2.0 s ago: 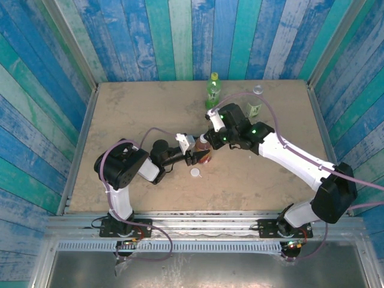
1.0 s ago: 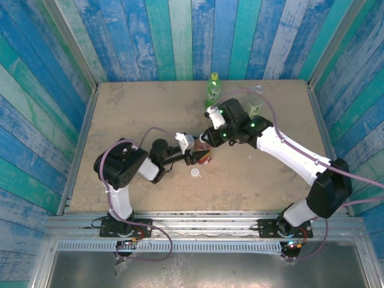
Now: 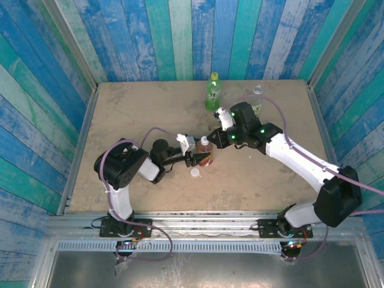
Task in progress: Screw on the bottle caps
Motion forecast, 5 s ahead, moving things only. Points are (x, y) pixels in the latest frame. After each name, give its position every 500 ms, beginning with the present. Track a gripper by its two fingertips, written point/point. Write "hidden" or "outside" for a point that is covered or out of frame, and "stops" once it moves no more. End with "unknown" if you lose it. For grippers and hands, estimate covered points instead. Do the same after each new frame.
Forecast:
amber tea bottle: (205, 153) (205, 153) (205, 153) (206, 153) (207, 153) (208, 160) (208, 160) (208, 160) (207, 148) (205, 139) (202, 141)
white printed bottle cap: (205, 140) (205, 139) (205, 139) (207, 139) (210, 139) (211, 148) (211, 148) (211, 147) (212, 135) (212, 127) (209, 131)
robot's left gripper: (204, 141)/(209, 153) (204, 141)/(209, 152) (204, 141)/(209, 152) (206, 140)/(211, 151) (209, 141)/(213, 154) (212, 148)/(212, 163) (212, 149)/(212, 164) (211, 149)/(212, 164) (208, 132)/(213, 146) (207, 124)/(215, 136) (198, 127)/(205, 141)
robot's right gripper: (207, 139)/(208, 138) (207, 138)/(211, 136) (205, 135)/(207, 134) (211, 146)/(216, 143) (222, 153)/(226, 136) (213, 154)/(212, 140) (211, 154)/(210, 144) (210, 153)/(210, 146) (208, 135)/(212, 130) (209, 135)/(218, 128) (215, 149)/(218, 133)

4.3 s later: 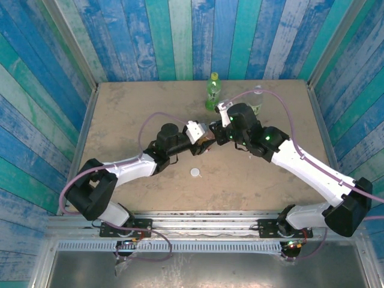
amber tea bottle: (207, 138) (203, 140) (199, 142) (196, 144) (195, 144) (195, 144) (196, 139) (197, 133) (199, 136) (199, 140) (199, 140)
white printed bottle cap: (213, 125) (210, 129) (207, 133) (205, 137) (203, 137) (203, 136) (204, 133) (205, 129) (208, 132) (208, 135) (207, 136)
robot's left gripper: (208, 127)/(216, 139) (200, 127)/(208, 140) (197, 131)/(203, 146) (197, 134)/(203, 148) (197, 134)/(203, 149) (198, 134)/(203, 149) (197, 132)/(203, 147) (199, 124)/(205, 139) (200, 126)/(206, 140) (203, 132)/(207, 147) (202, 133)/(207, 148)
robot's right gripper: (210, 127)/(216, 124) (216, 148)/(222, 133) (210, 144)/(210, 131) (206, 144)/(205, 135) (206, 143)/(205, 135) (206, 144)/(205, 134) (205, 142)/(205, 134) (203, 132)/(208, 130) (208, 141)/(215, 129) (211, 141)/(210, 131) (210, 141)/(209, 135)

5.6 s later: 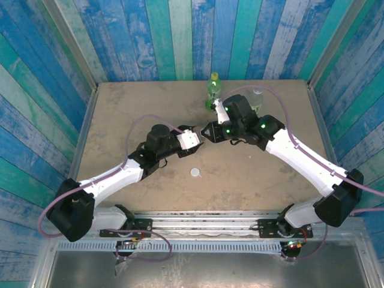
amber tea bottle: (195, 135) (198, 142) (197, 144) (197, 144) (197, 145) (197, 147) (201, 149) (207, 152) (209, 152) (208, 150) (208, 148)
white printed bottle cap: (204, 131) (209, 138) (209, 141) (208, 141) (208, 140) (208, 140) (210, 140) (212, 140) (213, 139) (212, 136) (211, 133)
robot's left gripper: (197, 128)/(203, 142) (202, 133)/(207, 148) (202, 136)/(206, 152) (202, 137)/(206, 152) (202, 135)/(207, 150) (201, 137)/(206, 152) (212, 140)/(215, 155) (214, 141)/(215, 157) (213, 140)/(215, 155) (211, 135)/(215, 150) (207, 128)/(216, 150)
robot's right gripper: (203, 132)/(208, 131) (211, 144)/(215, 131) (208, 147)/(207, 137) (209, 146)/(208, 139) (206, 143)/(210, 138) (207, 145)/(216, 137) (213, 146)/(219, 130) (210, 143)/(211, 136) (207, 143)/(209, 136) (206, 137)/(208, 131) (205, 136)/(207, 130)

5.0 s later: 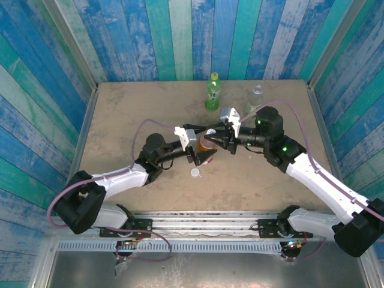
amber tea bottle: (208, 148) (207, 148) (207, 149) (206, 149) (207, 145) (207, 135) (205, 133) (208, 146) (209, 149) (211, 142) (212, 134)
white printed bottle cap: (211, 133) (211, 133) (210, 133) (210, 134) (210, 130) (211, 120) (207, 118) (213, 131) (214, 133) (214, 126) (215, 116)
robot's left gripper: (207, 128)/(216, 150) (210, 134)/(215, 147) (210, 137)/(214, 150) (211, 139)/(214, 152) (210, 137)/(214, 150) (209, 121)/(219, 130) (205, 119)/(213, 128) (215, 137)/(217, 149) (216, 140)/(217, 153) (215, 123)/(223, 132) (213, 121)/(222, 130)
robot's right gripper: (205, 136)/(207, 130) (204, 135)/(206, 128) (207, 135)/(209, 124) (205, 137)/(207, 128) (205, 135)/(206, 129) (206, 115)/(212, 112) (209, 117)/(219, 109) (211, 138)/(214, 125) (210, 137)/(211, 131) (210, 116)/(214, 112) (210, 114)/(217, 111)

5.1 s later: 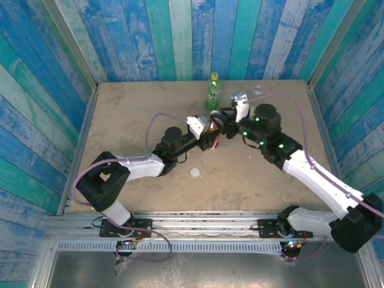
amber tea bottle: (212, 132) (213, 137) (213, 142) (214, 145) (215, 140) (208, 124) (188, 112) (186, 106) stops
white printed bottle cap: (215, 114) (216, 119) (218, 125) (218, 128) (221, 123) (208, 109) (187, 97) (185, 92) stops
robot's left gripper: (213, 121)/(221, 129) (218, 134)/(222, 146) (220, 137)/(222, 149) (219, 134)/(222, 145) (204, 134)/(214, 151) (175, 133)/(192, 147) (158, 135)/(178, 143) (154, 138)/(174, 143) (162, 136)/(182, 143) (198, 129)/(214, 142) (201, 129)/(217, 142)
robot's right gripper: (212, 115)/(220, 110) (216, 132)/(221, 122) (215, 134)/(218, 126) (215, 131)/(217, 126) (217, 125)/(221, 120) (203, 110)/(208, 106) (184, 98)/(188, 95) (178, 92)/(185, 87) (186, 90)/(201, 81) (243, 79)/(263, 76) (248, 87)/(267, 84)

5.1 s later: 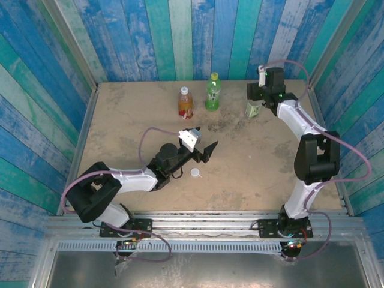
clear bottle with pale green label: (254, 103) (254, 103) (248, 107) (238, 114) (229, 121) (224, 124) (224, 126) (221, 127) (206, 135) (196, 139) (192, 139)
robot's left gripper: (200, 129)/(217, 142) (199, 131)/(215, 145) (199, 132)/(215, 145) (200, 130)/(216, 143) (214, 121)/(230, 133) (218, 118)/(234, 129) (219, 119)/(230, 127) (220, 119)/(230, 126) (203, 129)/(212, 136) (191, 132)/(200, 138) (187, 133)/(197, 139)
robot's right gripper: (249, 88)/(266, 85) (249, 89)/(261, 88) (249, 89)/(256, 88) (236, 95)/(243, 93) (224, 107)/(231, 104) (219, 111)/(225, 108) (218, 112)/(225, 109) (215, 114)/(226, 109) (217, 130)/(231, 120) (202, 171)/(210, 159) (200, 182)/(206, 170)

